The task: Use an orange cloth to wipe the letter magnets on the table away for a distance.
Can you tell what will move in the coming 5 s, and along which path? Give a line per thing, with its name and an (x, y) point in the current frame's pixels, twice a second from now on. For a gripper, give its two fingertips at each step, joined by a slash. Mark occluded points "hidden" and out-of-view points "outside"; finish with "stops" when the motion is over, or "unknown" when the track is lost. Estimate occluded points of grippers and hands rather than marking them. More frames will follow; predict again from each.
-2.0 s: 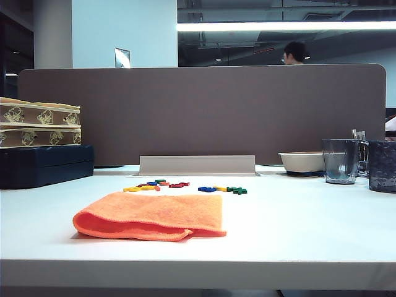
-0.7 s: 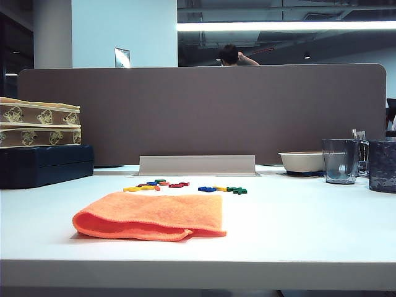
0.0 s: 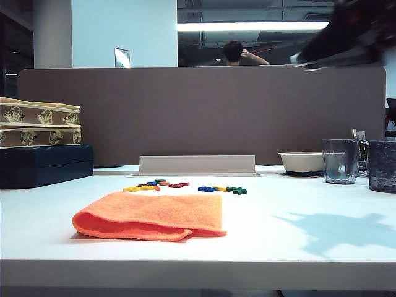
orange cloth: (150, 216) (150, 216) (150, 216) (152, 215) (158, 212) (130, 152) (114, 151) (137, 174) (170, 182) (204, 183) (235, 181)
red letter magnet: (144, 186) (144, 186) (144, 186) (144, 186) (144, 186) (144, 186) hidden hidden hidden hidden (178, 181)
orange letter magnet: (164, 184) (164, 184) (164, 184) (164, 184) hidden (164, 184) (164, 184) hidden hidden hidden (184, 180)
blue letter magnet: (207, 189) (207, 189) (207, 189) (207, 189) hidden (207, 189) (207, 189) (212, 189) (220, 189) (238, 188) (265, 186)
yellow letter magnet: (220, 189) (220, 189) (220, 189) (220, 189) (220, 189) (220, 189) (220, 189) (224, 189) (229, 189) (248, 189) (268, 189)
green letter magnet: (234, 189) (234, 189) (234, 189) (234, 189) (234, 189) (234, 189) (234, 189) (236, 189) (239, 189) (253, 191) (258, 191)
robot's right gripper: (290, 57)/(299, 62) (234, 113)/(251, 120) (167, 127)/(195, 137) (114, 193)/(148, 191) (128, 219)/(153, 213) (108, 138)/(116, 138) (82, 136)/(90, 136) (118, 159)/(125, 158) (152, 180)/(159, 178) (186, 186)/(192, 183) (218, 185)/(224, 183)

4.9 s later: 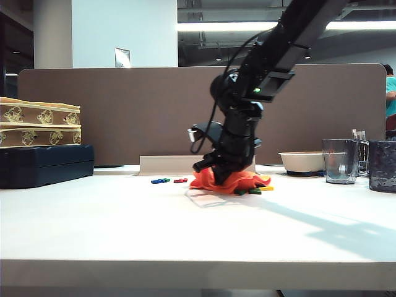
orange cloth: (230, 182) (267, 179) (299, 178) (317, 170) (298, 159) (243, 151) (228, 156) (244, 176) (253, 187) (274, 183) (338, 180)
blue letter magnet: (260, 186) (296, 186) (327, 185) (344, 186) (351, 187) (351, 187) (351, 187) (351, 187) (351, 187) (351, 187) hidden
yellow letter magnet: (265, 189) (286, 189) (304, 189) (319, 189) (326, 189) (326, 189) (326, 189) (326, 189) (326, 189) (326, 189) (379, 193)
green letter magnet: (255, 191) (280, 192) (281, 192) (282, 192) (282, 192) (282, 192) (282, 192) hidden hidden hidden hidden
green letter magnet: (242, 192) (268, 191) (269, 191) (269, 191) (269, 191) (269, 191) (269, 191) hidden hidden hidden hidden
clear gray cup: (341, 161) (341, 161) (344, 161) (351, 161) (355, 161) (355, 161) (355, 161) (355, 161) (355, 161) (355, 161) hidden
robot's right gripper: (213, 185)/(219, 183) (251, 185)/(257, 183) (283, 183)/(289, 181) (305, 179)/(311, 177) (278, 145)/(284, 145) (224, 134)/(227, 135) (209, 140)/(210, 140) (221, 166)/(222, 167) (238, 196)/(239, 196) (262, 193)/(263, 193) (334, 189)/(335, 188)

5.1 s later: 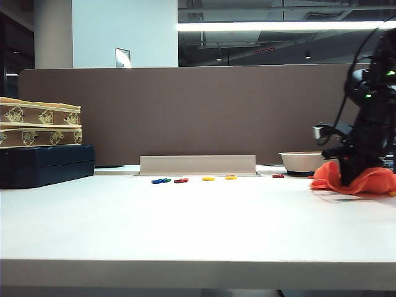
orange cloth: (355, 179) (322, 162) (253, 132) (179, 103) (161, 124) (157, 136) (150, 147) (146, 161) (172, 165) (221, 168) (256, 169)
yellow letter magnet: (231, 178) (231, 178) (231, 178) (231, 178) (231, 178) (231, 178) (231, 178) (231, 178) (236, 177) (260, 177) (286, 177)
blue letter magnet: (157, 181) (157, 181) (157, 181) (157, 181) (157, 181) (157, 181) (157, 181) hidden hidden (188, 178) (188, 178)
green letter magnet: (164, 180) (164, 180) (164, 180) (164, 180) (164, 180) (164, 180) (164, 180) hidden hidden (173, 178) (173, 178)
orange letter magnet: (184, 180) (184, 180) (184, 180) (184, 180) (184, 180) (184, 180) (184, 180) (184, 180) hidden (197, 176) (197, 176)
robot's right gripper: (343, 188)/(344, 188) (303, 163)/(304, 163) (240, 99)/(241, 99) (161, 76)/(162, 76) (147, 106)/(148, 106) (147, 125)/(148, 125) (134, 128)/(135, 128) (131, 152)/(132, 153) (167, 156)/(168, 156) (213, 161)/(214, 162) (247, 165)/(248, 165)

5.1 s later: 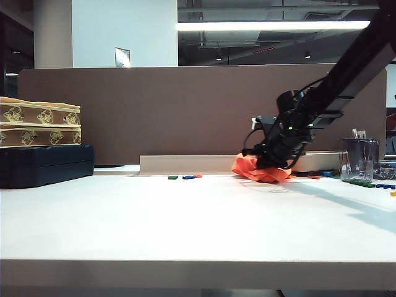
orange cloth: (261, 169) (281, 159) (263, 121) (213, 120) (178, 142) (178, 155) (196, 147) (200, 100) (210, 71) (220, 85) (232, 133)
yellow letter magnet: (291, 177) hidden (301, 176) stops
robot's right gripper: (252, 165)/(253, 165) (275, 159)/(276, 159) (250, 99)/(250, 100) (197, 91)/(198, 92) (164, 129)/(165, 129) (164, 141)/(165, 141) (185, 132)/(186, 132) (189, 83)/(190, 83) (198, 51)/(199, 52) (201, 57)/(202, 58) (212, 120)/(213, 120)

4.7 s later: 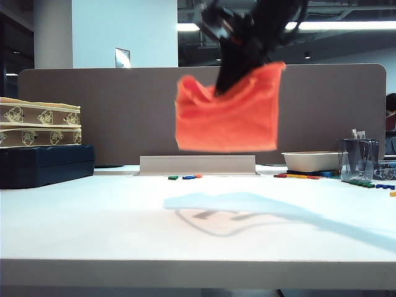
orange cloth: (229, 111) (235, 153) (227, 208) (226, 217) stops
robot's right gripper: (208, 87)/(209, 88) (213, 132)/(214, 133) (203, 135)/(213, 144) (191, 81)/(209, 97) outside outside outside outside outside outside outside

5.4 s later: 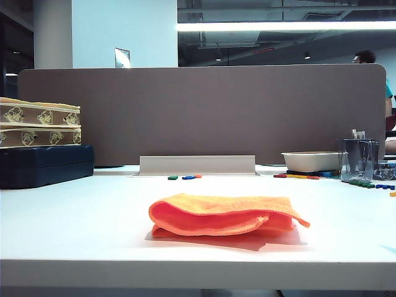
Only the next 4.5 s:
robot's right gripper: outside (388, 76)/outside outside outside outside outside outside outside outside outside

